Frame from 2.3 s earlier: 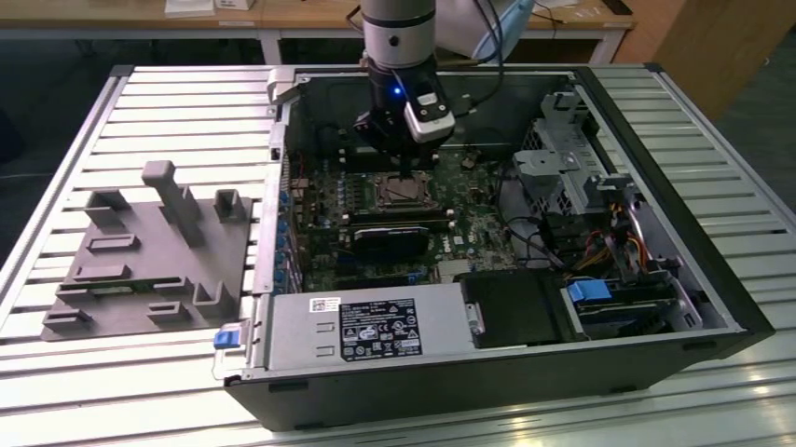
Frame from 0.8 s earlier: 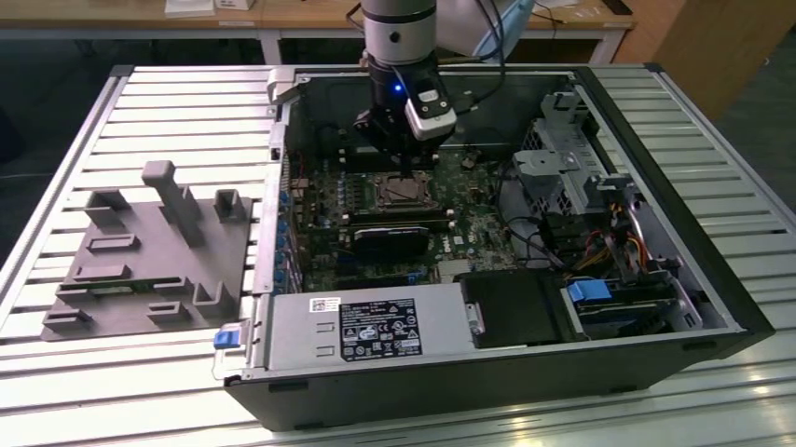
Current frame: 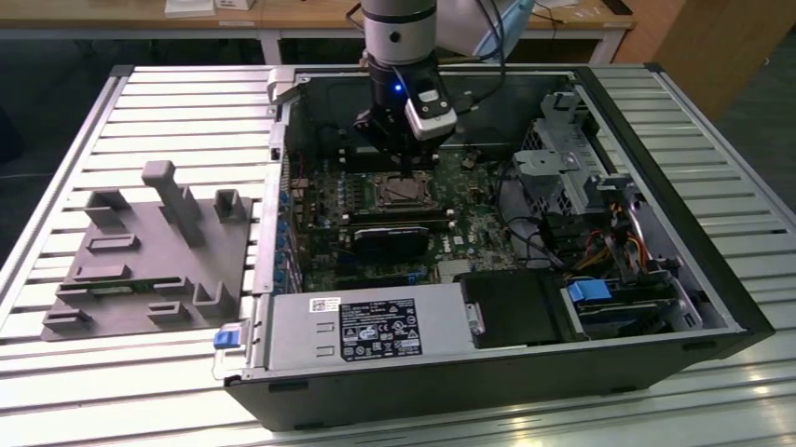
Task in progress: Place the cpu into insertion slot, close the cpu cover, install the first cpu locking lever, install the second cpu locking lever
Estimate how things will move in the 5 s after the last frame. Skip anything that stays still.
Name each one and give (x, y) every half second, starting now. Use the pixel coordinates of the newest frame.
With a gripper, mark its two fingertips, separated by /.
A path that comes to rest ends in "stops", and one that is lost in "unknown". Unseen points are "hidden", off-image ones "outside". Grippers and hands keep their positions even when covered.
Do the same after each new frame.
metal cpu locking lever: (420, 194) (419, 194) (417, 194) (416, 195) (414, 195) (412, 196) (410, 197) (408, 199) stops
gripper: (409, 174)/(409, 174) (410, 177)/(410, 177) (411, 182)/(410, 182) (411, 187)/(411, 187) (412, 193)/(412, 193) (409, 193)/(409, 193) (406, 194)/(406, 194) (403, 197)/(403, 197) (401, 199)/(401, 199) stops

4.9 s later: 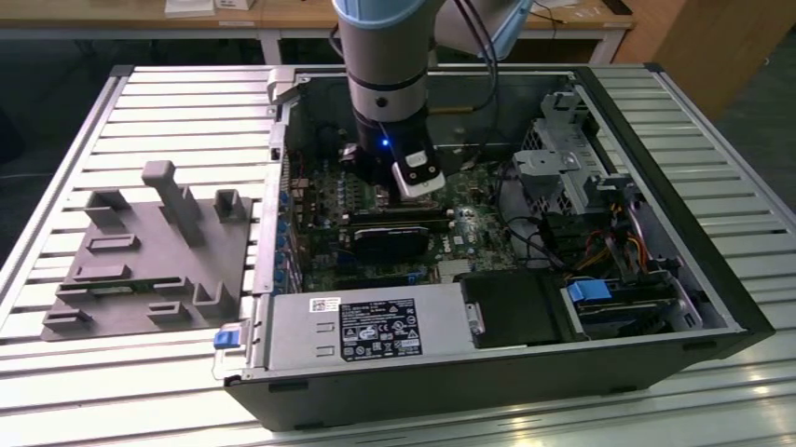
gripper: (397, 199)/(397, 199) (397, 202)/(397, 202) (395, 201)/(395, 201) (393, 202)/(393, 202) (391, 204)/(391, 204) (390, 203)/(390, 203) (388, 204)/(388, 204) (386, 205)/(386, 205) (383, 205)/(383, 205) stops

